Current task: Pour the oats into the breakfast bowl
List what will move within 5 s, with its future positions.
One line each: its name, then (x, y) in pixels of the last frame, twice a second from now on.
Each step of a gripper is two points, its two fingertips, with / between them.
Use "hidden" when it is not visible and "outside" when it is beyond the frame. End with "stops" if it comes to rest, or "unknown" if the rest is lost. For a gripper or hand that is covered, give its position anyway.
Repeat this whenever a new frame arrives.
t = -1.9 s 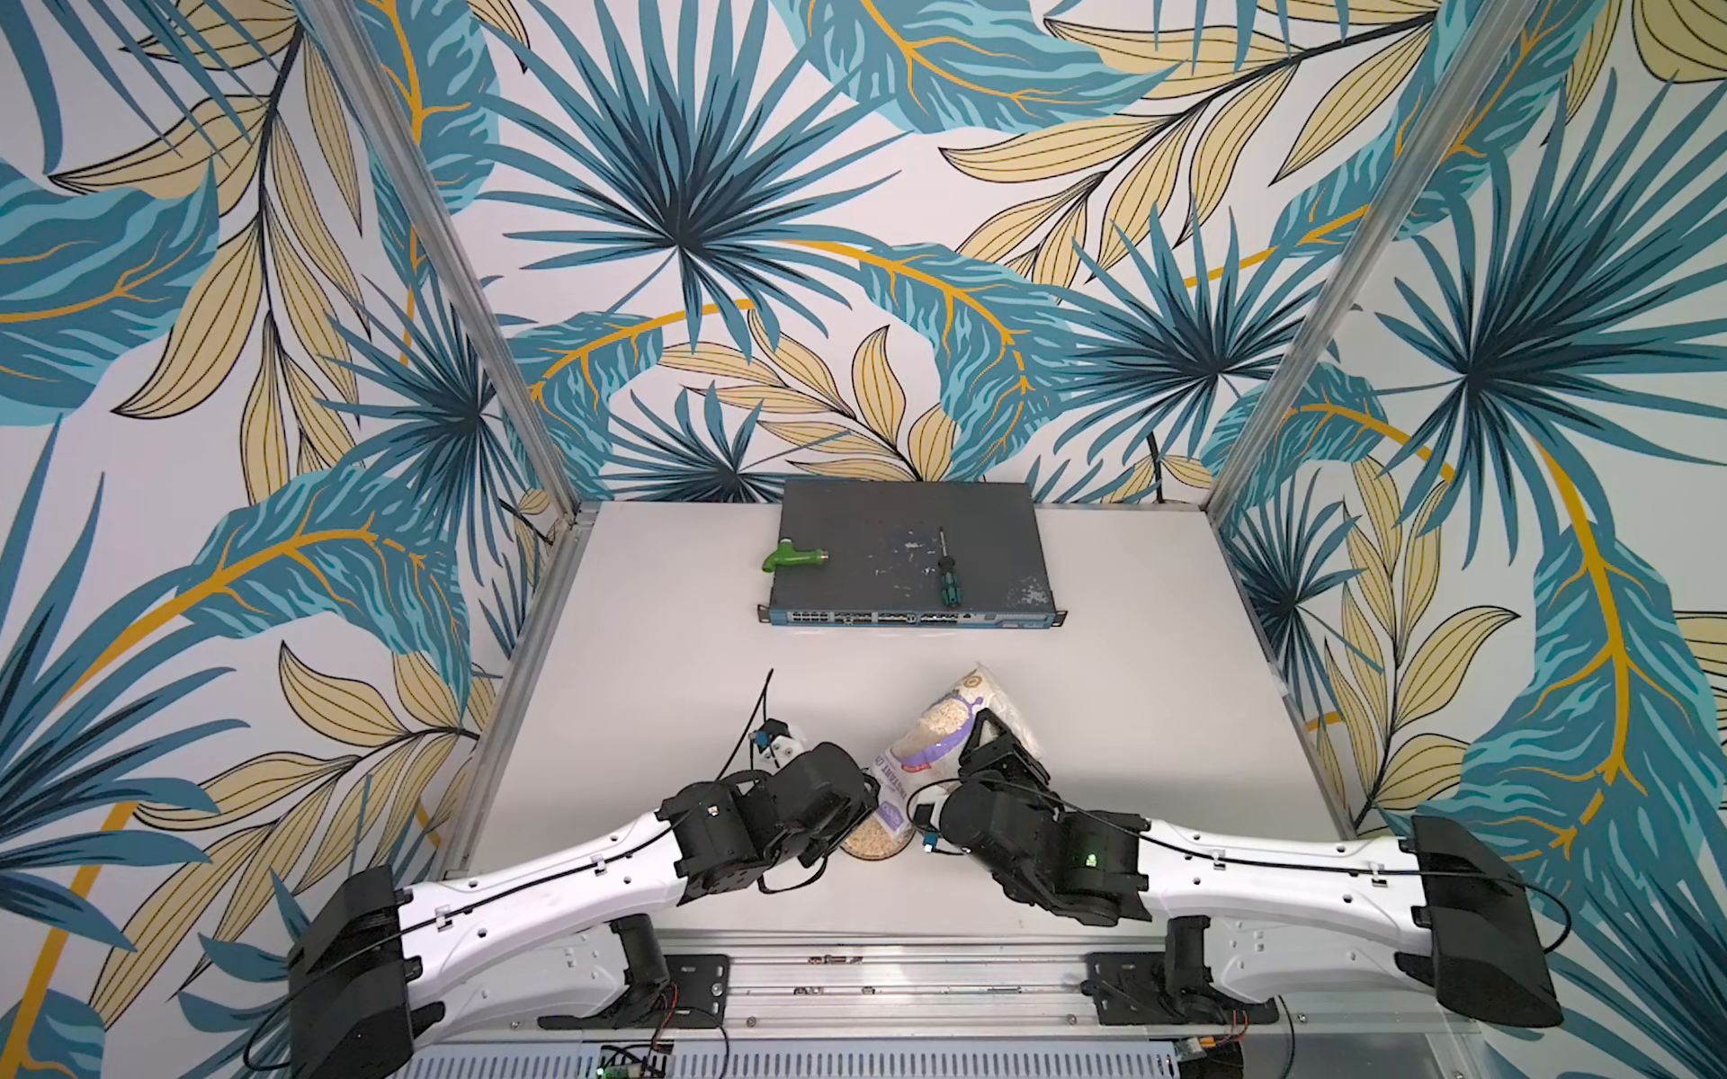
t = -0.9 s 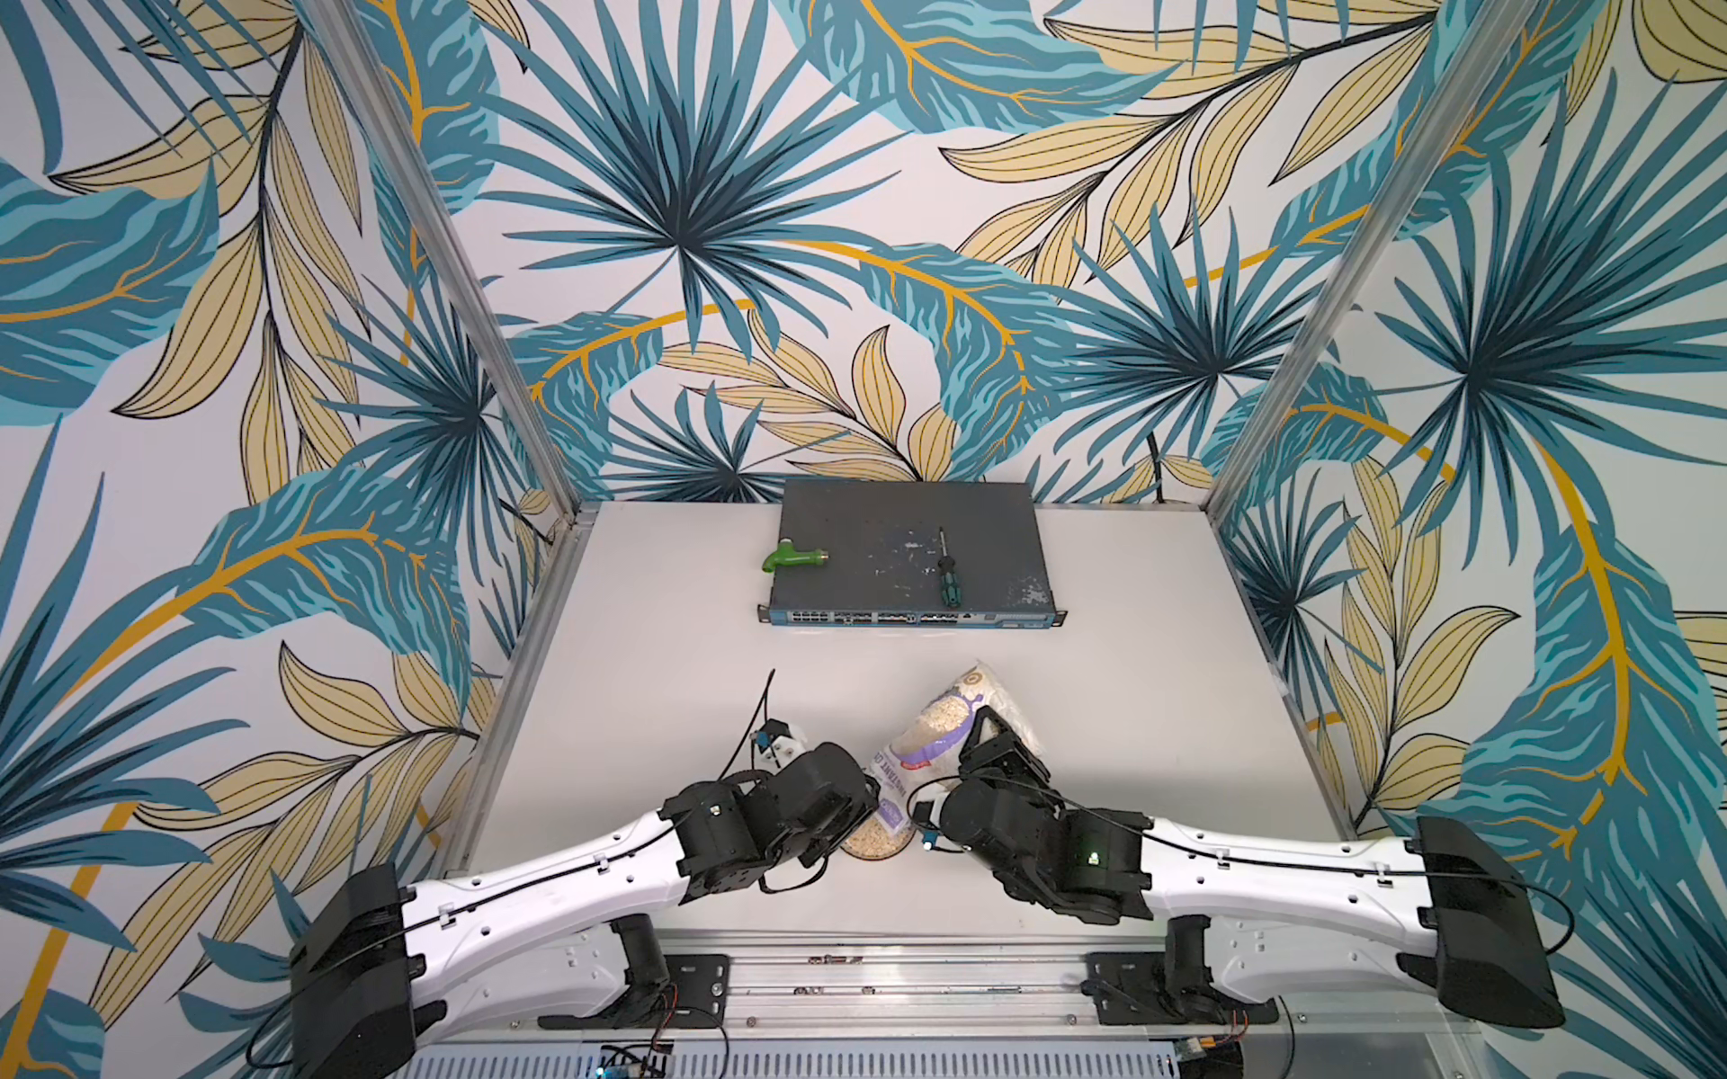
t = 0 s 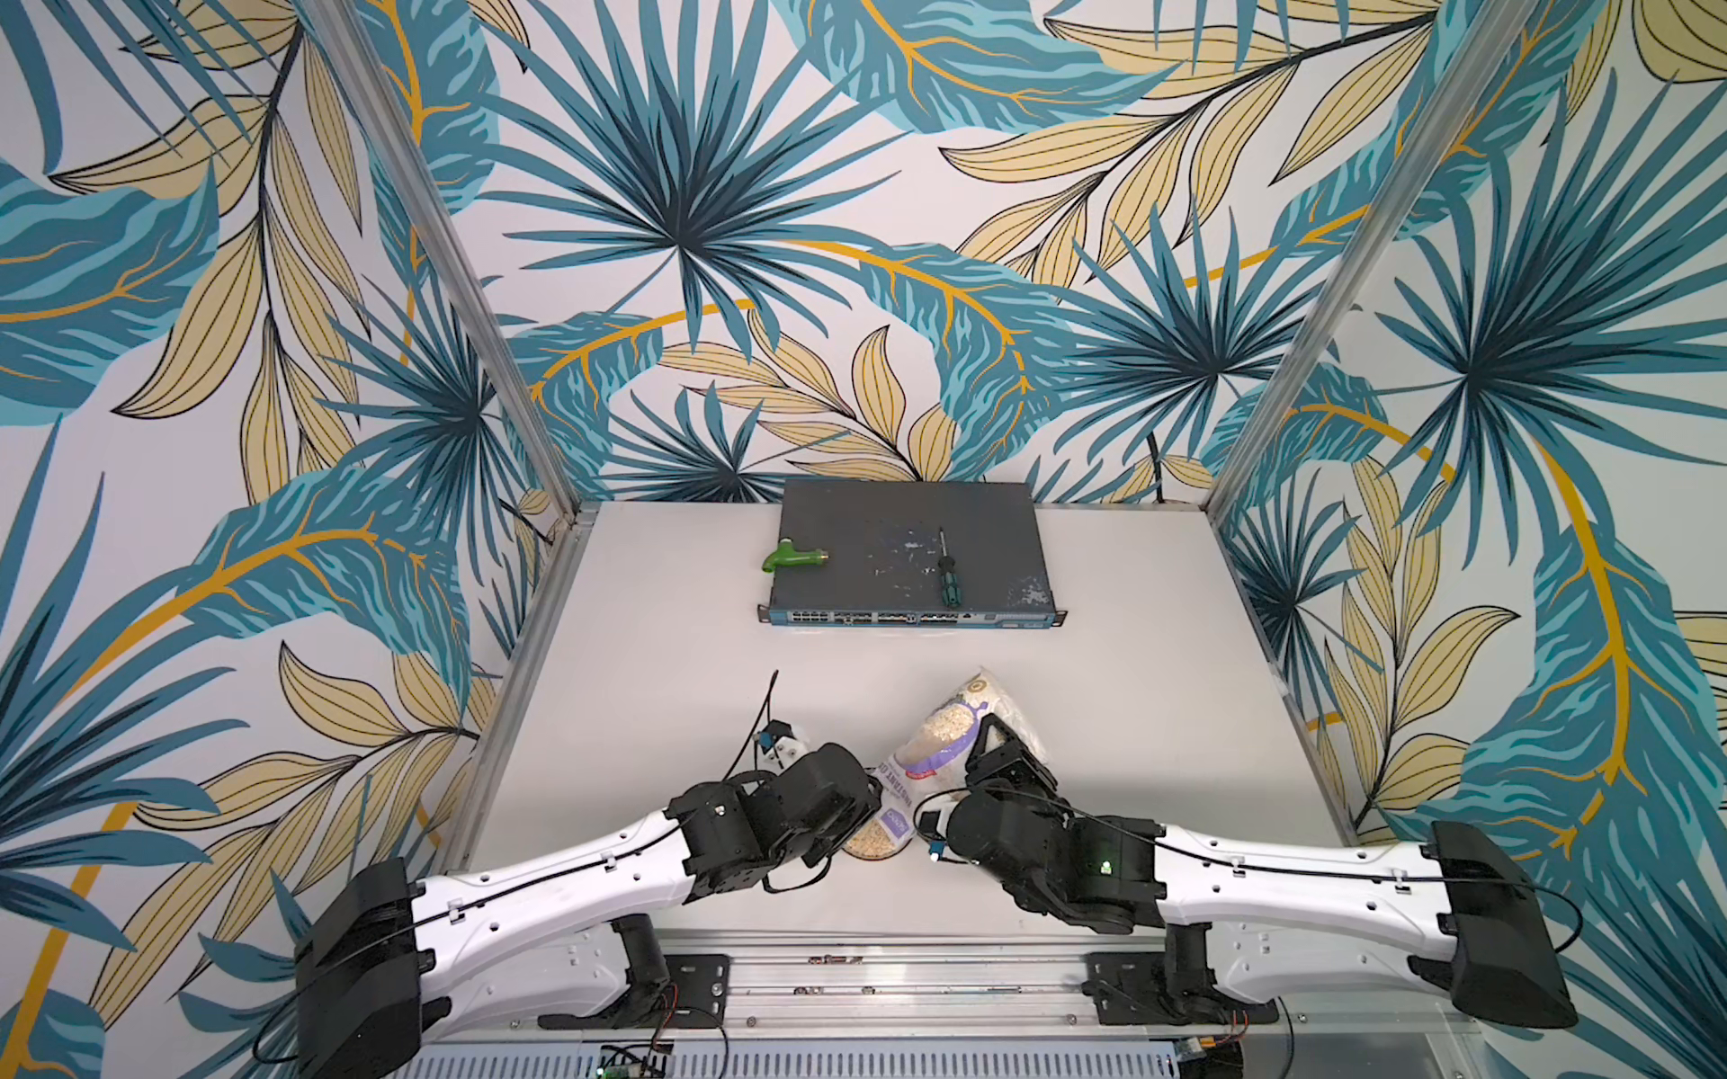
robot's right gripper: (1007, 738)/(990, 720) (1009, 739)/(992, 721) (1009, 736)/(992, 718) (1001, 735)/(984, 717) (998, 735)/(980, 718) (1004, 736)/(988, 719) (1013, 751)/(999, 733) (1014, 754)/(1004, 733) (1016, 757)/(1009, 735) stops

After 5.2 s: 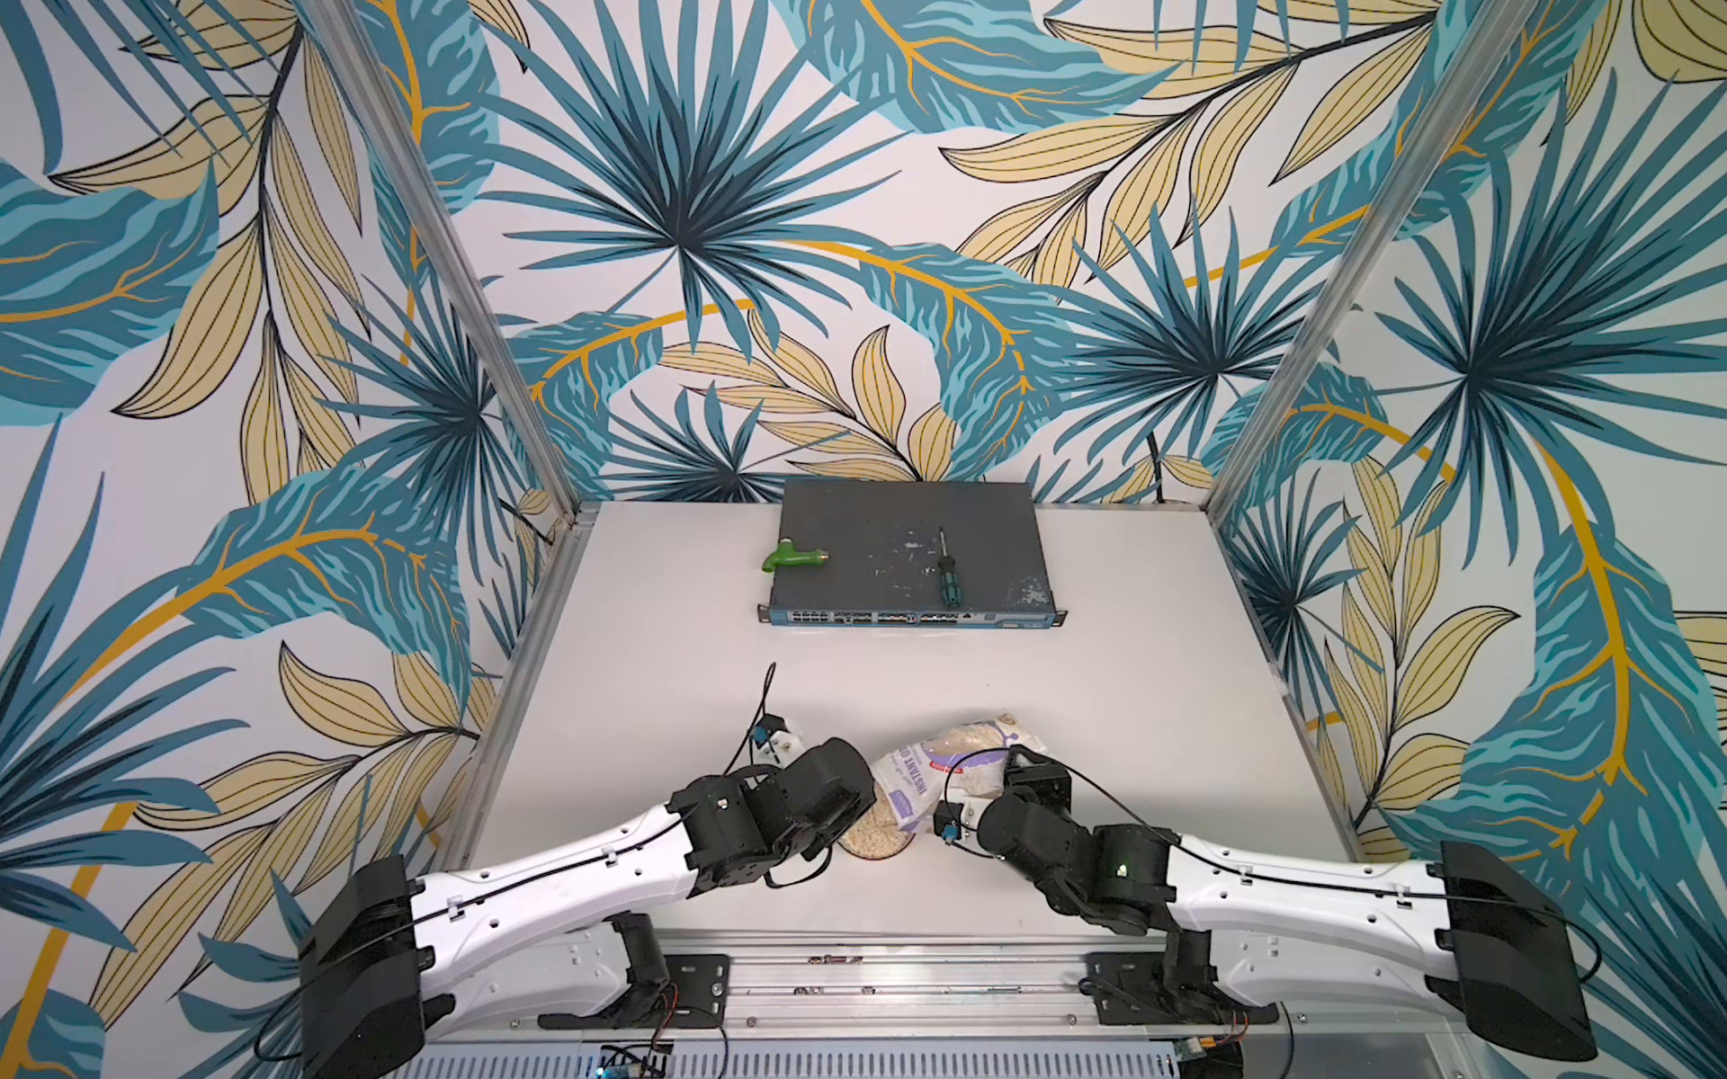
white and purple oats bag: (963, 771) (953, 771) (947, 766) (942, 736) (974, 688) (972, 682) (968, 685) (963, 695) (963, 703) stops
robot's left gripper: (850, 799)/(870, 778) (835, 773)/(856, 753) (815, 751)/(836, 729) (799, 747)/(821, 725) (798, 747)/(820, 725) (799, 750)/(821, 729) (800, 760)/(822, 739) (795, 773)/(818, 752) (785, 783)/(809, 760) (776, 780)/(805, 757) (769, 770)/(803, 752)
robot's right gripper: (1015, 772)/(1016, 746) (1011, 774)/(1016, 746) (1004, 777)/(1015, 749) (978, 765)/(1000, 739) (970, 729)/(998, 711) (960, 725)/(985, 710) (952, 741)/(977, 730) (951, 751)/(975, 740) (957, 746)/(1003, 724) (967, 706)/(1026, 677) (957, 685)/(1020, 652)

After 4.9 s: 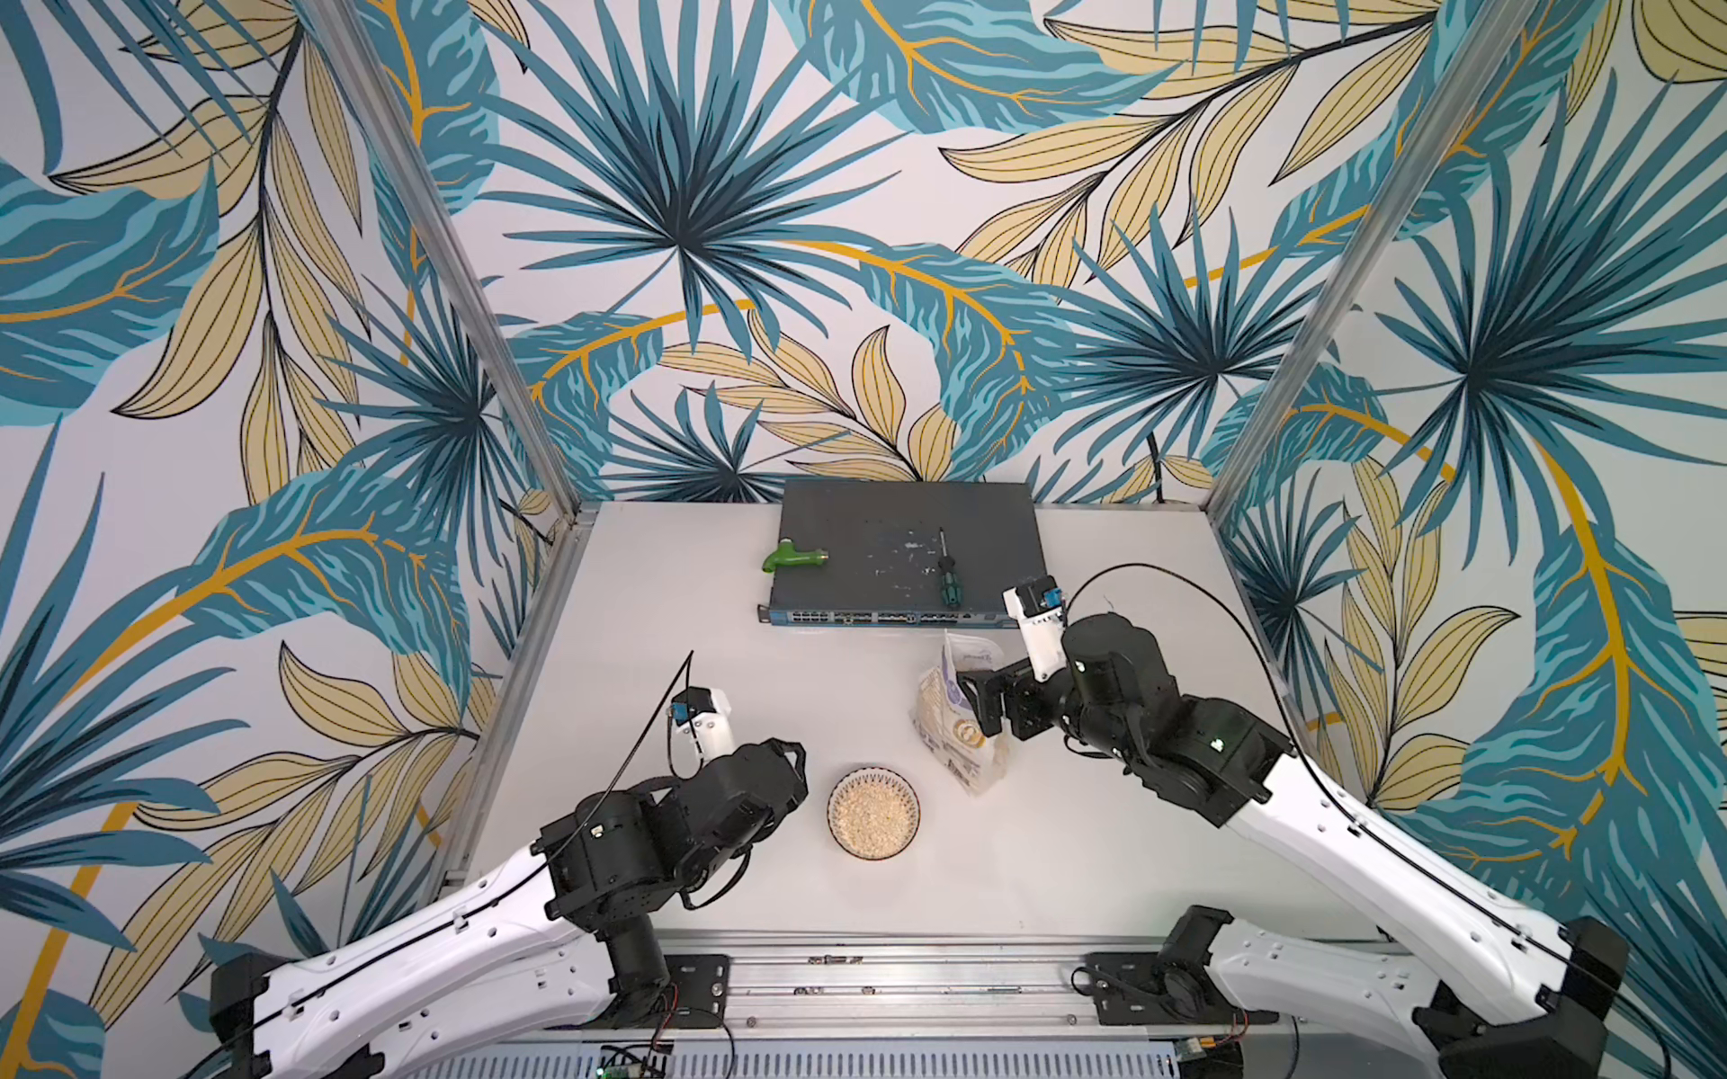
robot's left gripper: (769, 770)/(802, 751) (771, 773)/(808, 758) (769, 766)/(821, 755) (788, 762)/(850, 764) stops
robot's right gripper: (958, 677)/(1023, 646) (953, 703)/(999, 671) (970, 671)/(973, 670) (978, 677)/(1014, 650) (993, 703)/(1025, 675) (997, 694)/(999, 693) (980, 688)/(1003, 680) (975, 675)/(989, 668) (983, 660)/(985, 660) (961, 644)/(987, 636) (966, 642)/(968, 641)

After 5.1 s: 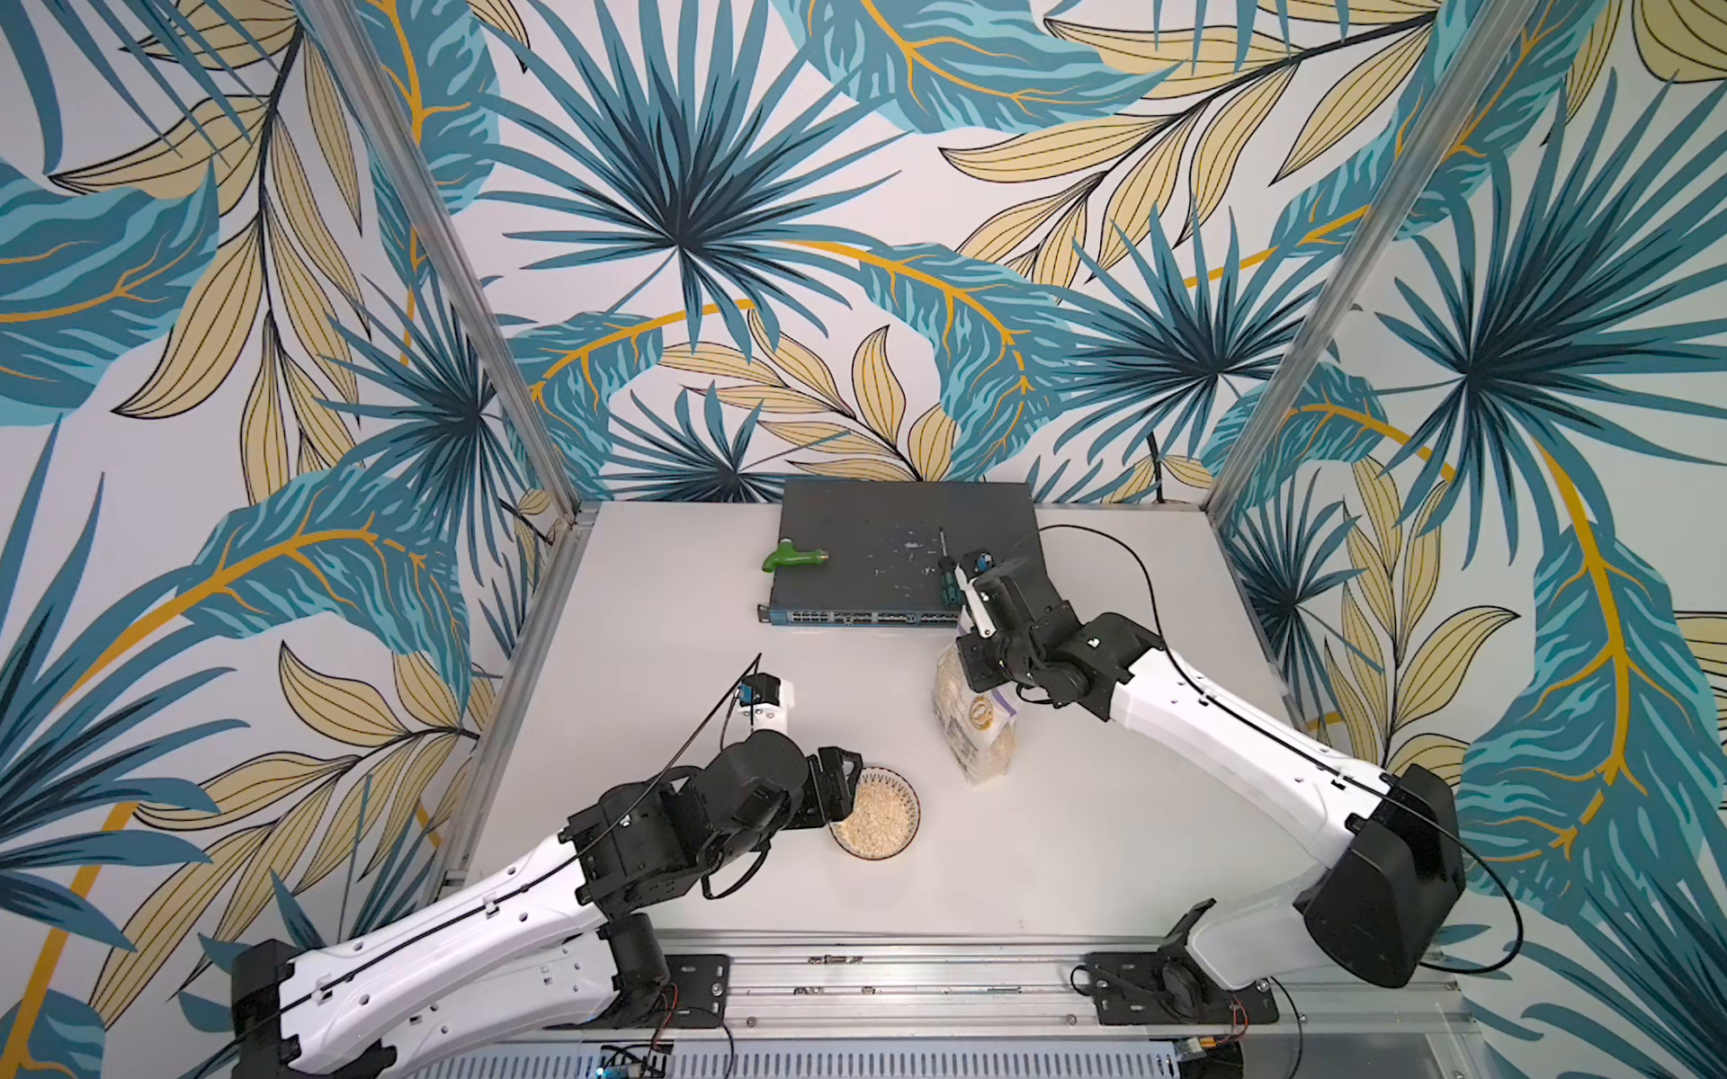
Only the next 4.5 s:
robot's left gripper: (803, 769)/(860, 762) (804, 768)/(861, 761) (804, 763)/(864, 757) (786, 757)/(858, 756) (785, 752)/(858, 755) (718, 671)/(805, 677) (642, 615)/(722, 605) (633, 649)/(705, 642) (641, 652)/(710, 651) (648, 644)/(717, 646)
robot's right gripper: (966, 642)/(968, 641) (957, 618)/(976, 612) (951, 619)/(984, 608) (970, 680)/(1007, 667) (969, 694)/(1011, 680) (1047, 651)/(1120, 647) (1161, 609)/(1232, 635) (1138, 640)/(1206, 657) stops

